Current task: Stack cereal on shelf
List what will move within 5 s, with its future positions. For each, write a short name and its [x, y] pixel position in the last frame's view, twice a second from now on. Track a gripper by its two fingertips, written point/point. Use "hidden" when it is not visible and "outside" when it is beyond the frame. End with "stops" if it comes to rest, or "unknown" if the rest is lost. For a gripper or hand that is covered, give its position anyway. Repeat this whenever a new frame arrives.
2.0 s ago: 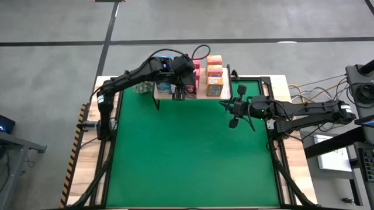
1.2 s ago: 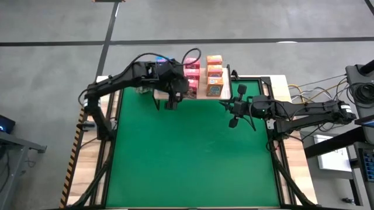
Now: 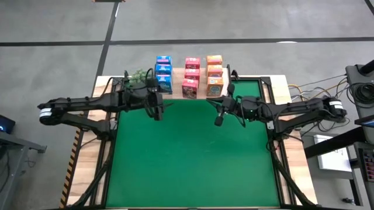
robot's left gripper: [172, 92]/[173, 102] [172, 93]/[174, 103] [172, 93]/[173, 103] [178, 94]/[179, 103] [179, 88]/[181, 97] [181, 91]/[182, 93] [182, 91]/[182, 91] [183, 91]/[183, 91] stops
robot's right gripper: [207, 99]/[207, 98] [197, 94]/[197, 94] [194, 92]/[194, 92] [195, 88]/[195, 88] [197, 89]/[197, 88] [198, 88]/[198, 88] [195, 82]/[195, 82] [195, 79]/[195, 79] [194, 81]/[194, 81] stops

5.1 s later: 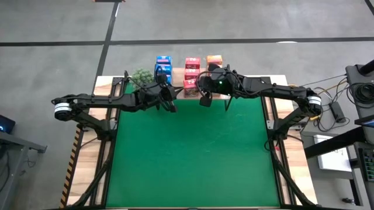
robot's left gripper: [183, 88]/[183, 88] [183, 87]/[183, 87] [183, 87]/[183, 87] [184, 88]/[184, 88] [183, 94]/[183, 94] [169, 92]/[169, 92] [159, 88]/[159, 88] stops

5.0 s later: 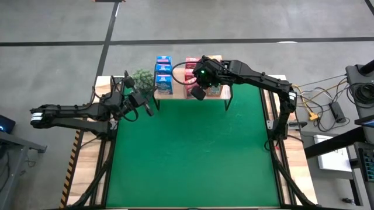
robot's right gripper: [197, 80]/[197, 80] [196, 81]/[196, 81] [186, 81]/[186, 81] [182, 83]/[182, 83] [182, 82]/[182, 82] [182, 80]/[182, 80] [185, 86]/[185, 86] [188, 96]/[188, 96] [186, 90]/[186, 90] stops

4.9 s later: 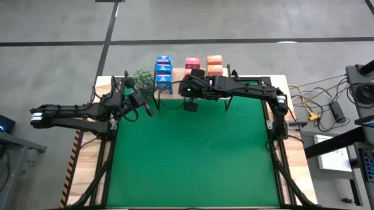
robot's left gripper: [158, 87]/[158, 87] [158, 87]/[158, 87] [158, 87]/[158, 87] [159, 91]/[159, 91] [162, 108]/[162, 108] [155, 109]/[155, 109] [146, 109]/[146, 109] [141, 111]/[141, 111] [147, 117]/[147, 117] [148, 115]/[148, 115] [148, 113]/[148, 113]
robot's right gripper: [185, 88]/[185, 88] [185, 88]/[185, 88] [187, 87]/[187, 87] [204, 94]/[204, 94] [223, 99]/[223, 99] [237, 103]/[237, 103] [245, 104]/[245, 104] [241, 115]/[241, 115] [237, 116]/[237, 116] [236, 118]/[236, 118] [235, 120]/[235, 120]

